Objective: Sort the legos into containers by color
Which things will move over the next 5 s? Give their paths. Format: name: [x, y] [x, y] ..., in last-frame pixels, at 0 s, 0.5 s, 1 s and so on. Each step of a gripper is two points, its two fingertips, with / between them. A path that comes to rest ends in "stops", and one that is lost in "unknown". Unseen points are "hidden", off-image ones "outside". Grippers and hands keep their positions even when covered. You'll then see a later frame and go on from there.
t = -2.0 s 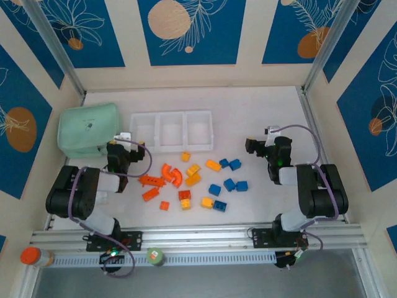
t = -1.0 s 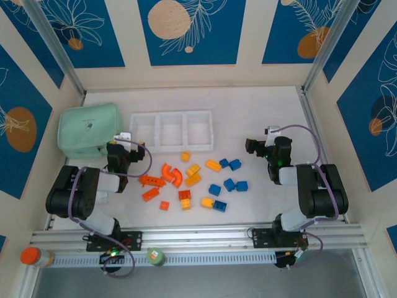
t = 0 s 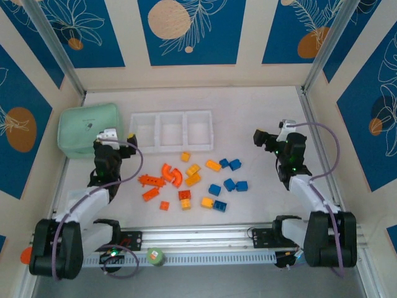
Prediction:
long orange lego piece with pegs: [152, 181] [152, 181] [152, 181] [152, 181] [152, 181] [152, 181] [152, 182] [151, 179] [144, 166] [139, 152] [142, 135]
robot's left gripper: [106, 137]/[129, 135] [109, 147]/[129, 140] [126, 169]/[143, 159] [142, 186]/[159, 177] [149, 184]/[164, 175] [149, 185]/[163, 175] [149, 183]/[161, 174] [150, 180]/[156, 176] [147, 173]/[152, 169] [136, 143]/[142, 140] [140, 129]/[146, 127]
robot's right gripper: [260, 131]/[281, 133] [259, 140]/[275, 150] [223, 155]/[241, 157] [202, 172]/[219, 167] [197, 175]/[214, 166] [197, 174]/[215, 164] [198, 173]/[215, 164] [198, 173]/[215, 164] [198, 173]/[216, 163] [196, 172]/[213, 163] [192, 168]/[209, 159]

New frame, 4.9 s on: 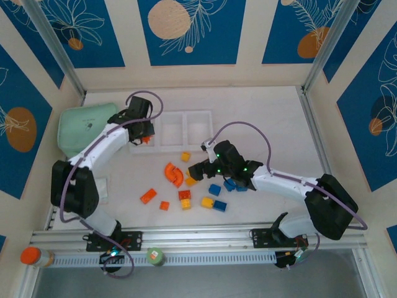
long orange lego piece with pegs: [141, 137] [145, 127] [145, 135] [145, 139] stops
orange rectangular lego brick: [148, 196] [148, 196] [148, 196] [148, 196] [148, 196] [148, 196] [146, 197] [144, 190] [143, 162] [142, 135] [140, 133]
robot's left gripper: [140, 131]/[146, 130] [143, 122]/[150, 121] [137, 127]/[149, 125] [141, 162]/[156, 161] [142, 192]/[160, 191] [139, 196]/[155, 195] [141, 194]/[150, 194] [141, 194]/[147, 194] [139, 158]/[145, 157] [140, 128]/[146, 127] [137, 127]/[147, 125]
robot's right gripper: [192, 168]/[209, 158] [193, 167]/[210, 158] [196, 165]/[214, 156] [197, 178]/[214, 170] [192, 191]/[209, 183] [192, 189]/[209, 182] [192, 189]/[210, 182] [192, 189]/[210, 182] [194, 174]/[212, 169] [195, 164]/[213, 160] [194, 163]/[213, 159]

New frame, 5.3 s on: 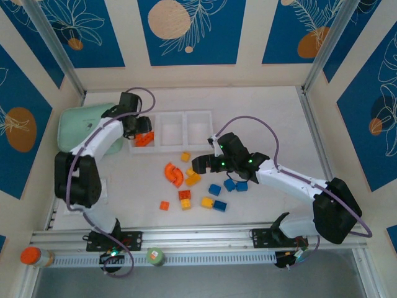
curved orange lego piece: [169, 173] [169, 173] [169, 173] [168, 173] [166, 174] [164, 175] [163, 176] [158, 167] [149, 147] [145, 132] [144, 131]
robot's left gripper: [137, 130]/[148, 128] [154, 158]/[167, 157] [158, 172]/[175, 170] [161, 167]/[176, 164] [155, 170]/[170, 168] [155, 175]/[166, 173] [157, 175]/[164, 173] [153, 169]/[160, 168] [142, 140]/[149, 138] [140, 127]/[146, 126] [137, 125]/[147, 121]
robot's right gripper: [195, 164]/[214, 160] [195, 178]/[212, 172] [195, 183]/[211, 175] [194, 183]/[210, 174] [194, 182]/[210, 174] [194, 182]/[210, 174] [194, 182]/[210, 174] [192, 180]/[209, 171] [187, 170]/[204, 162] [190, 163]/[206, 157] [191, 161]/[208, 155]

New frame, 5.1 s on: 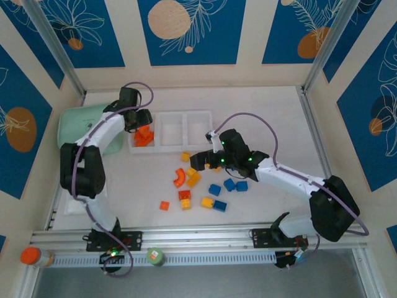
curved orange lego piece: [180, 178] [180, 178] [180, 178] [179, 178] [179, 179] [173, 180] [166, 175] [150, 152] [143, 132] [145, 138] [145, 138]
yellow rectangular lego brick: [193, 180] [193, 180] [193, 180] [196, 184] [200, 189] stops
robot's left gripper: [136, 124]/[147, 120] [152, 143]/[166, 141] [167, 172]/[185, 171] [167, 177]/[186, 177] [169, 175]/[185, 174] [166, 177]/[176, 177] [166, 173]/[174, 172] [146, 147]/[154, 145] [139, 128]/[149, 125] [140, 126]/[152, 123] [141, 150]/[155, 148]
robot's right gripper: [192, 160]/[209, 154] [202, 172]/[219, 167] [206, 181]/[222, 177] [205, 181]/[221, 176] [205, 180]/[221, 175] [205, 181]/[221, 176] [205, 181]/[221, 176] [194, 170]/[210, 165] [188, 162]/[204, 157] [187, 167]/[204, 162] [186, 178]/[204, 172]

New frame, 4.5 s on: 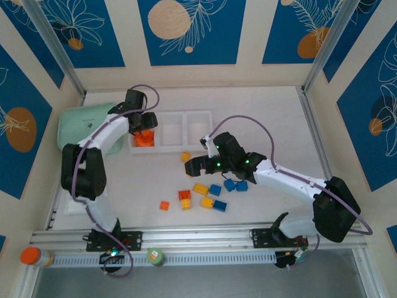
small orange square lego: [164, 206] [164, 206] [164, 206] [164, 206] [164, 206] [164, 206] hidden hidden [144, 127] hidden [144, 125]
robot's left gripper: [140, 126]/[152, 123] [141, 150]/[155, 147] [151, 188]/[165, 188] [158, 202]/[173, 203] [158, 203]/[170, 204] [160, 203]/[166, 203] [155, 185]/[160, 185] [141, 138]/[147, 137] [136, 125]/[145, 123] [141, 135]/[152, 132] [159, 162]/[172, 163]
robot's right gripper: [187, 167]/[203, 162] [186, 178]/[204, 172] [189, 195]/[207, 189] [191, 195]/[209, 189] [192, 195]/[211, 189] [193, 193]/[212, 188] [193, 184]/[212, 179] [189, 166]/[207, 163] [190, 165]/[208, 163] [193, 167]/[211, 164] [205, 180]/[223, 178]

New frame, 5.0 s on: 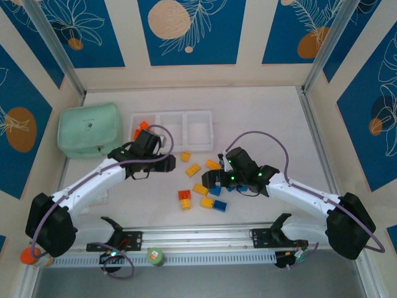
dark orange studded lego brick: [184, 195] [184, 195] [184, 195] [184, 195] hidden hidden hidden hidden hidden [141, 127] [141, 127]
robot's left gripper: [160, 163]/[172, 163] [174, 183]/[188, 187] [179, 187]/[196, 192] [174, 192]/[191, 195] [175, 192]/[186, 194] [167, 164]/[177, 165] [141, 127]/[151, 126] [136, 129]/[149, 126] [140, 140]/[156, 137] [164, 175]/[181, 174] [173, 197]/[192, 197]
robot's right gripper: [205, 180]/[223, 178] [211, 183]/[230, 182] [214, 183]/[232, 183] [215, 182]/[233, 183] [215, 181]/[233, 182] [211, 170]/[228, 171] [203, 163]/[221, 163] [201, 160]/[219, 159] [206, 166]/[224, 165] [211, 184]/[229, 182] [213, 192]/[231, 189]

